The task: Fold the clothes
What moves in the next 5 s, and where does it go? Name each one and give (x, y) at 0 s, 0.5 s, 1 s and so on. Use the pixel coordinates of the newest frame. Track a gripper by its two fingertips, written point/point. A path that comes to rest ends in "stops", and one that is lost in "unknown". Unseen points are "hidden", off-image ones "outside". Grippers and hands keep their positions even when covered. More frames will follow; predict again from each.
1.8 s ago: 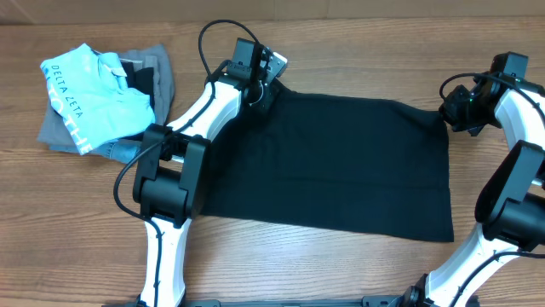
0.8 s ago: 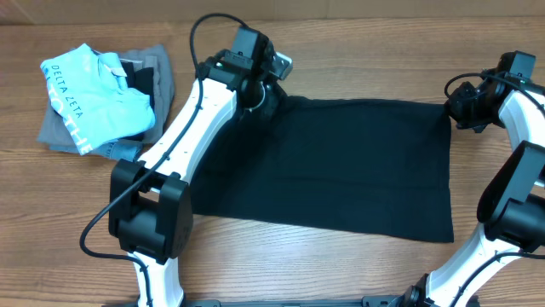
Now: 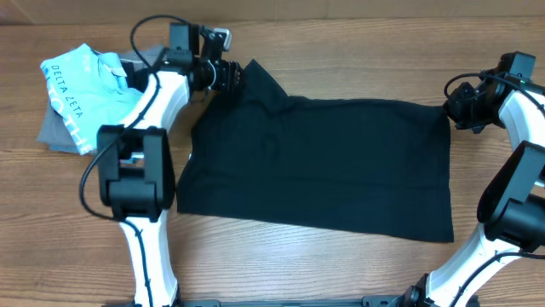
robot's left gripper: (228, 71)/(245, 74) (243, 80)/(252, 82) (250, 78)/(251, 78) (235, 67)/(252, 69) (247, 69)/(251, 70) (244, 72)/(255, 72) (240, 74)/(250, 75) (249, 71)/(249, 72) (241, 63)/(241, 63) (231, 82)/(231, 82) (224, 111)/(236, 111)

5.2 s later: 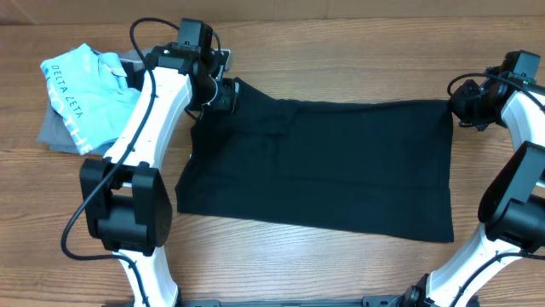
robot's left gripper: (213, 103)/(236, 104) (225, 106)/(240, 106) (236, 109)/(241, 109) (234, 102)/(234, 102) (232, 107)/(232, 107) (230, 103)/(234, 103) (226, 102)/(239, 101) (226, 104)/(239, 103) (221, 115)/(234, 115) (232, 112)/(232, 112) (235, 123)/(235, 123)
robot's right gripper: (450, 107)/(450, 108) (450, 109)/(450, 109) (450, 109)/(450, 109) (450, 109)/(450, 109) (448, 105)/(456, 113) (450, 96)/(458, 104) (437, 104)/(444, 110) (434, 109)/(435, 109) (434, 110)/(434, 110) (434, 111)/(434, 111) (442, 106)/(443, 106)

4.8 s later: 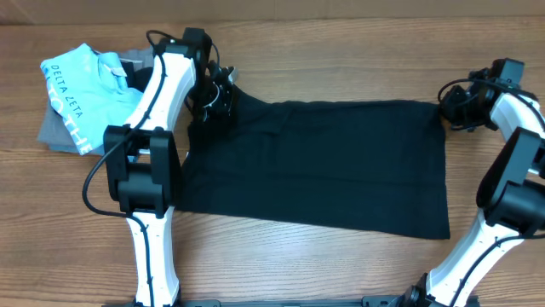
black t-shirt: (313, 162) (313, 168) (313, 173) (312, 177) (312, 177) (311, 177) (310, 177) (310, 177) (307, 178) (303, 179) (302, 178)
robot's left gripper: (235, 122)/(235, 122) (224, 129)/(224, 129) (216, 142)/(216, 142) (216, 175)/(217, 175) (215, 178)/(216, 178) (203, 144)/(216, 141) (224, 121)/(241, 118) (229, 125)/(232, 125) (196, 135)/(197, 135) (195, 140)/(199, 138) (197, 131)/(209, 128)
robot's right gripper: (439, 109)/(439, 109) (442, 114)/(442, 114) (451, 134)/(451, 134) (449, 149)/(449, 149) (448, 147)/(448, 147) (447, 146)/(448, 146) (448, 145)/(448, 145) (448, 144)/(449, 144) (449, 151)/(450, 152) (453, 168)/(455, 170) (452, 163)/(458, 169)

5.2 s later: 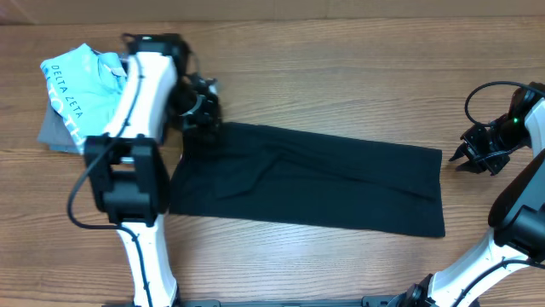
black t-shirt: (302, 178) (302, 178) (302, 179) (301, 180) (301, 179) (306, 178) (312, 177) stops
robot's left gripper: (214, 139)/(226, 137) (248, 165)/(266, 175) (240, 184)/(240, 184) (227, 176)/(239, 184) (198, 156)/(223, 161) (204, 143)/(226, 141) (191, 143)/(212, 140) (210, 135)/(230, 132) (225, 123)/(225, 123) (204, 124)/(224, 119) (219, 135)/(235, 132)
robot's right gripper: (450, 161)/(456, 168) (445, 158)/(451, 165) (445, 157)/(451, 164) (445, 156)/(451, 164) (448, 146)/(457, 155) (423, 162)/(423, 162) (443, 166)/(443, 166) stops

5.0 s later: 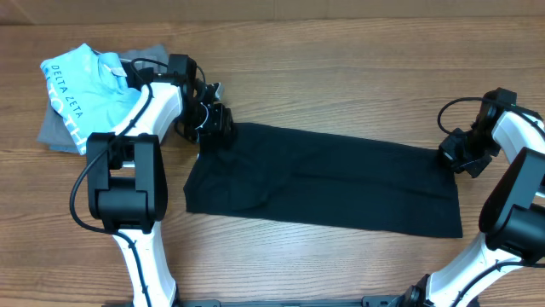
black t-shirt: (315, 177) (313, 173) (312, 173) (312, 174) (306, 172) (278, 160) (272, 158) (275, 157) (275, 157) (276, 157) (288, 156)
robot's left gripper: (219, 135)/(235, 132) (213, 117)/(214, 117) (195, 121)/(208, 115) (189, 115)/(202, 111) (246, 139)/(248, 139) (200, 132)/(205, 131) (200, 131)/(206, 131) (203, 132)/(209, 131) (203, 122)/(215, 120) (190, 80)/(206, 80) (189, 81)/(204, 81)
robot's right gripper: (444, 167)/(445, 167) (444, 167)/(445, 167) (444, 165)/(447, 168) (454, 156)/(468, 169) (461, 147)/(471, 157) (441, 143)/(454, 155) (396, 133)/(408, 143) (418, 138)/(422, 144) (428, 153)/(438, 168) (393, 163)/(402, 171) (421, 167)/(422, 167)

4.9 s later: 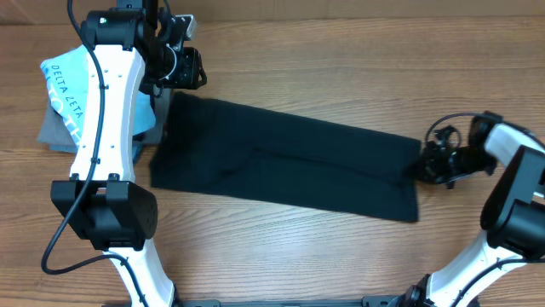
black t-shirt: (278, 157) (325, 153) (303, 153) (301, 152) (301, 152) (301, 152) (301, 152) (303, 152) (318, 155) (319, 156) (310, 155)
robot's left gripper: (189, 81)/(204, 81) (189, 82)/(204, 81) (192, 82)/(207, 82) (196, 85)/(211, 85) (195, 85)/(212, 85) (195, 85)/(212, 85) (176, 107)/(217, 107) (111, 114)/(169, 114) (103, 116)/(162, 116) stops
robot's right gripper: (405, 173)/(405, 173) (435, 146)/(435, 146) (382, 144)/(382, 144) (365, 134)/(378, 143) (423, 145)/(423, 145) (361, 114)/(362, 115) (406, 145)/(425, 162) (381, 154)/(394, 161) (400, 166)/(400, 166) (413, 149)/(414, 149) (378, 152)/(378, 152)

